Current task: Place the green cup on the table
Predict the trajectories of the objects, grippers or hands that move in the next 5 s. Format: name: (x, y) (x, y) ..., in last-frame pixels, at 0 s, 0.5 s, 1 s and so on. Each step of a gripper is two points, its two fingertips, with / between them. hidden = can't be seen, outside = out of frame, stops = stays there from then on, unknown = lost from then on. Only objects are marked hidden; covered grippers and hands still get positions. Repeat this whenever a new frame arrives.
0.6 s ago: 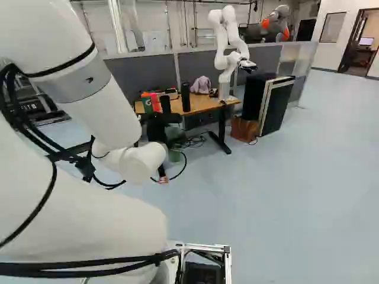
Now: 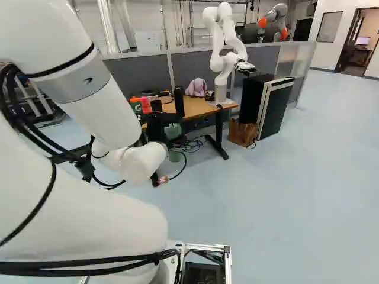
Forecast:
green cup: (174, 143) (174, 143) (175, 143) (176, 139) (174, 132) (171, 123) hidden hidden hidden hidden hidden
black robot gripper: (165, 140)/(183, 138) (166, 139)/(183, 138) (166, 139)/(184, 137) (168, 134)/(185, 132) (167, 126)/(183, 124) (164, 119)/(179, 117) (161, 115)/(175, 114) (159, 114)/(173, 113) (158, 116)/(172, 115) (158, 119)/(172, 118) (157, 122)/(173, 121)

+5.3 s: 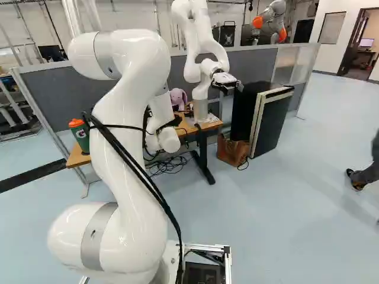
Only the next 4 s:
black robot gripper: (156, 123)/(175, 121) (155, 123)/(176, 121) (153, 123)/(176, 121) (152, 124)/(175, 122) (150, 125)/(175, 123) (152, 127)/(176, 124) (154, 129)/(181, 127) (157, 132)/(185, 129) (155, 139)/(185, 136)

